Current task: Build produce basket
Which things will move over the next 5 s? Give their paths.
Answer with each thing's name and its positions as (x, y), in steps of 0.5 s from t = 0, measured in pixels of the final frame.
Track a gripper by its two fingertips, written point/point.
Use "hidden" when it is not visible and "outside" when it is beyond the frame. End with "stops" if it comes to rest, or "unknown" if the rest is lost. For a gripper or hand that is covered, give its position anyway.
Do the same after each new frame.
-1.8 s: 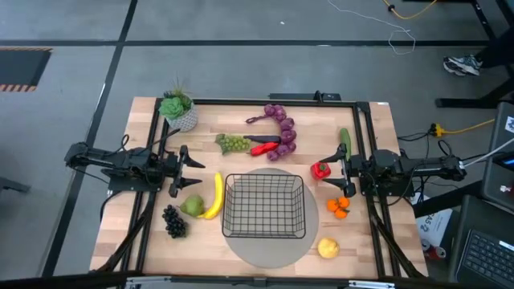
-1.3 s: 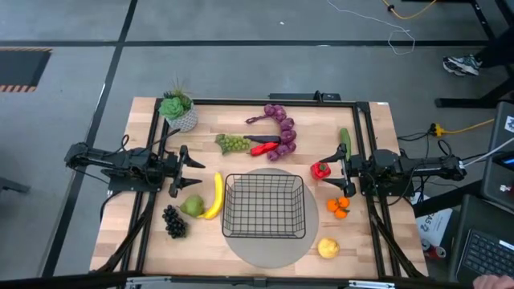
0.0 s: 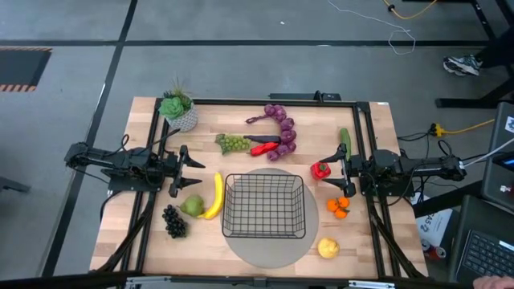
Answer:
robot's left gripper: (205, 168)/(203, 181) (205, 168)/(203, 181) (205, 168)/(203, 181) (205, 168)/(203, 181) (206, 168)/(203, 180) (206, 164)/(204, 176) (205, 162)/(204, 174) (205, 165)/(202, 178) (202, 149)/(201, 160) (197, 138)/(199, 147) (207, 142)/(208, 150)
robot's right gripper: (322, 179)/(319, 162) (322, 179)/(319, 162) (322, 179)/(319, 162) (322, 179)/(319, 162) (322, 179)/(319, 162) (322, 179)/(319, 162) (322, 179)/(319, 162) (322, 179)/(319, 162) (323, 177)/(319, 164) (332, 167)/(327, 152) (328, 159)/(325, 146)

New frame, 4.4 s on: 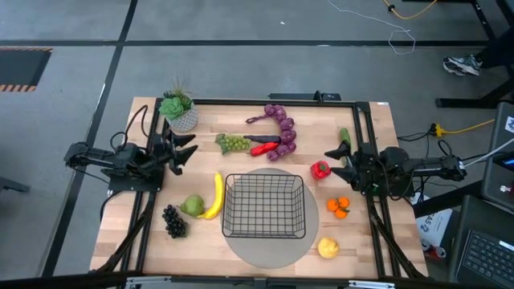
robot's left gripper: (195, 136)/(198, 146) (204, 140)/(205, 149) (222, 145)/(225, 156) (224, 138)/(229, 148) (225, 142)/(229, 152) stops
robot's right gripper: (330, 168)/(325, 154) (330, 158)/(327, 144) (324, 151)/(326, 140) (321, 152)/(327, 145) (320, 166)/(329, 162) (319, 165)/(328, 157) (319, 177)/(327, 166) (318, 173)/(328, 163) (319, 171)/(324, 164) (316, 169)/(322, 163) (315, 169)/(319, 165)

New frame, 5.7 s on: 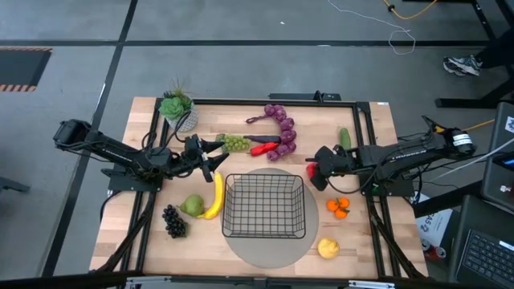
red bell pepper: (316, 171) (314, 159) (298, 145) (283, 179) (283, 201) (288, 208) (270, 211) (269, 213) (274, 213) stops
robot's right gripper: (315, 167)/(316, 167) (315, 153)/(315, 153) (295, 142)/(295, 141) (289, 182)/(288, 181) (287, 197)/(286, 196) (284, 195)/(282, 191) (281, 189)/(279, 185) (290, 174)/(289, 170) (322, 131)/(324, 128) (333, 121)/(334, 120) (345, 129)/(345, 128)

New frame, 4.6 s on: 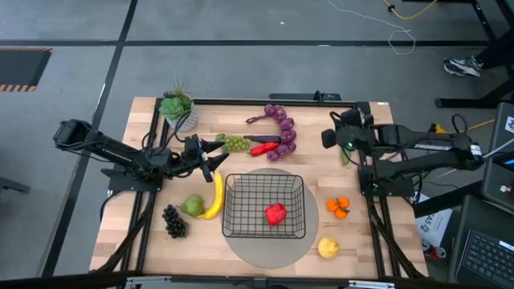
robot's right gripper: (336, 121)/(336, 120) (346, 127)/(346, 127) (346, 125)/(350, 123) (345, 124)/(354, 120) (347, 128)/(356, 126) (345, 127)/(354, 124) (344, 137)/(352, 134) (343, 136)/(351, 133) (343, 136)/(357, 133) (338, 150)/(351, 148) (337, 150)/(349, 148)

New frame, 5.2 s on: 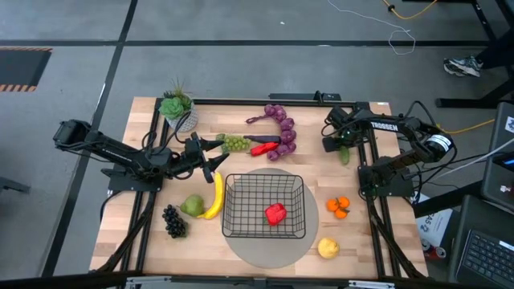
green cucumber: (342, 147) (338, 143) (318, 134) (288, 137) (274, 164) (275, 176) (277, 174) (277, 175) (278, 175) (279, 182) (281, 188)
robot's right gripper: (337, 150)/(345, 148) (337, 146)/(342, 145) (316, 135)/(320, 133) (281, 135)/(283, 131) (268, 174)/(266, 169) (274, 187)/(273, 181) (274, 181)/(273, 174) (276, 182)/(275, 175) (276, 182)/(275, 175) (276, 182)/(275, 175) (280, 195)/(276, 188)

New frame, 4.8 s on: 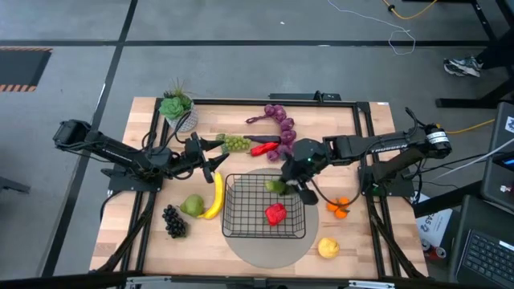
green cucumber: (281, 188) (280, 187) (281, 191) (267, 200) (259, 205) stops
robot's right gripper: (280, 196)/(277, 189) (278, 194)/(275, 187) (279, 200)/(275, 193) (275, 199)/(270, 187) (275, 199)/(270, 187) (300, 211)/(296, 200) (337, 195)/(344, 185) (349, 210)/(357, 201) (341, 215)/(348, 206) (335, 208)/(342, 200) (334, 207)/(341, 200)

